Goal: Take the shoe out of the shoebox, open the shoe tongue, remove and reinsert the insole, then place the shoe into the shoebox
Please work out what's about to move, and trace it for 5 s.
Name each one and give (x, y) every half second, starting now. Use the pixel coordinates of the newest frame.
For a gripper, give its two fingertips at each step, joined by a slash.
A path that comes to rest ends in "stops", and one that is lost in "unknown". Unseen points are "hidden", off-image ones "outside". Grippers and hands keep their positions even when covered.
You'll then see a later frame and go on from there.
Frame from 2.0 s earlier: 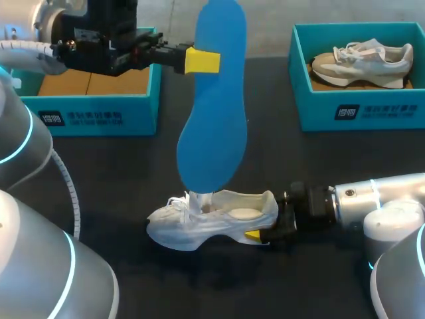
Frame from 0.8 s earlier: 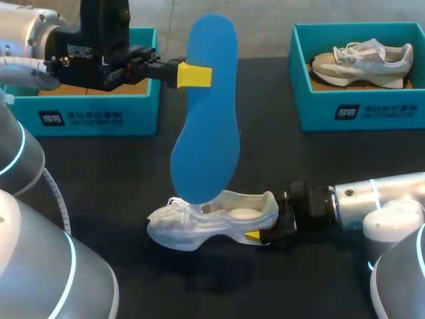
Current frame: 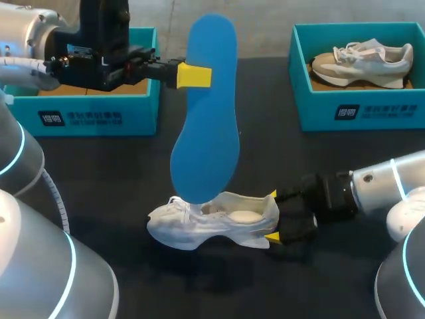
robot's right gripper: (266, 237)/(265, 205) (272, 224)/(271, 192) (260, 218)/(260, 186) (251, 218)/(251, 187) (245, 216)/(245, 186) (243, 216)/(242, 186) (241, 210)/(239, 180) (234, 204)/(231, 175) (232, 211)/(228, 183) (233, 214)/(230, 193) (230, 207)/(230, 205)

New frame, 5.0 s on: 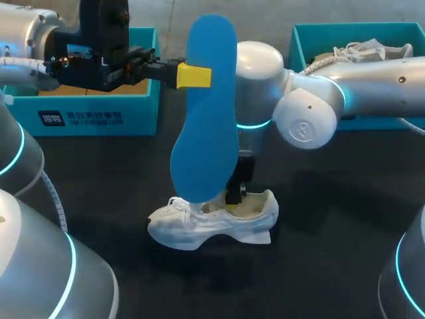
white sneaker: (212, 221) (211, 210) (213, 201) (220, 198) (226, 197) (229, 201) (234, 200) (236, 201) stops
robot's right gripper: (230, 207)/(230, 205) (225, 201)/(225, 200) (233, 194)/(233, 193) (239, 196)/(239, 195) (242, 199)/(243, 198) (244, 204)/(245, 204) (250, 207)/(251, 207) (251, 209)/(252, 209) (250, 211)/(253, 211) (231, 204)/(260, 202) (229, 187)/(263, 183)

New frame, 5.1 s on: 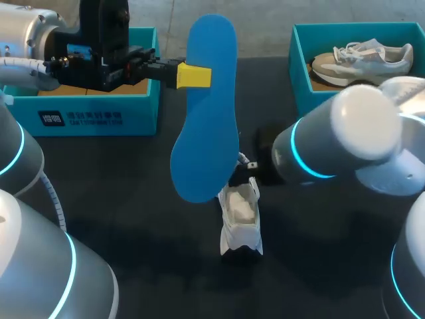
blue and black insole: (208, 113) (208, 113) (208, 113) (208, 113) (208, 113) (208, 113) (208, 113) (207, 107) (206, 83) (207, 67) (209, 68)
robot's left gripper: (212, 76)/(211, 76) (212, 76)/(211, 76) (212, 76)/(211, 76) (211, 76)/(211, 76) (211, 76)/(211, 76) (211, 76)/(211, 76) (211, 76)/(211, 76) (211, 76)/(211, 76) (205, 50)/(205, 52) (210, 50)/(209, 52) (206, 57)/(206, 60)
robot's right gripper: (232, 184)/(266, 180) (245, 164)/(277, 162) (248, 160)/(279, 162) (257, 138)/(283, 148) (268, 129)/(287, 143) (270, 125)/(283, 143) (275, 122)/(281, 143) (273, 122)/(278, 143) stops

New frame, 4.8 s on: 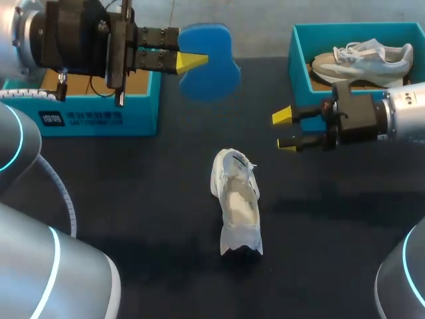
blue and black insole: (209, 62) (209, 75) (214, 79) (210, 87) (205, 95) (207, 109) (209, 120) (207, 122) stops
robot's left gripper: (208, 53)/(208, 56) (206, 68)/(206, 71) (213, 78)/(213, 81) (208, 92)/(208, 94) (205, 106)/(205, 107) (206, 118)/(206, 119) (210, 137)/(210, 138) (207, 141)/(207, 141) stops
robot's right gripper: (273, 122)/(278, 143) (273, 122)/(278, 143) (272, 121)/(277, 143) (272, 121)/(278, 143) (273, 121)/(278, 143) (273, 121)/(278, 143) (273, 121)/(278, 143) (273, 122)/(278, 143) (267, 113)/(274, 137) (249, 99)/(255, 125) (239, 89)/(246, 117)

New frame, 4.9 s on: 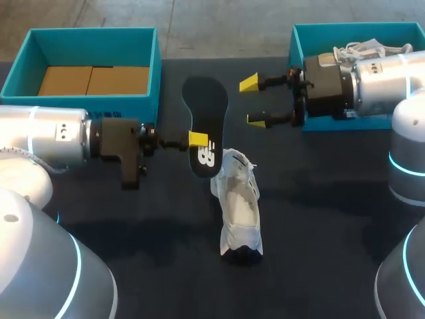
robot's right gripper: (240, 90)/(247, 118) (238, 88)/(245, 116) (229, 83)/(236, 114) (220, 85)/(225, 105) (218, 92)/(221, 104) (213, 92)/(216, 101) (212, 101)/(215, 110) (212, 105)/(213, 111) (209, 105)/(210, 107) stops

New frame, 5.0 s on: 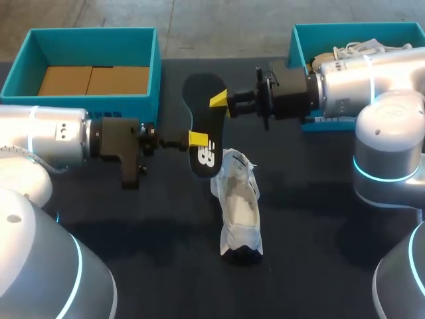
blue and black insole: (206, 123) (207, 124) (211, 128) (215, 134) (217, 139) (220, 142) (223, 148) (224, 157) (222, 160) stops
robot's left gripper: (207, 141)/(207, 141) (207, 136)/(203, 143) (199, 130)/(193, 144) (183, 119)/(171, 139) (174, 102)/(151, 121) (176, 98)/(149, 116) (200, 87)/(164, 111) (214, 83)/(177, 105) (221, 85)/(179, 97) (224, 84)/(181, 93) (223, 76)/(180, 90)
robot's right gripper: (210, 105)/(210, 107) (210, 106)/(211, 108) (215, 110)/(215, 112) (219, 117)/(220, 119) (222, 123)/(222, 124) (222, 123)/(223, 125) (228, 132)/(228, 133) (227, 140)/(227, 141) (226, 144)/(226, 145) stops

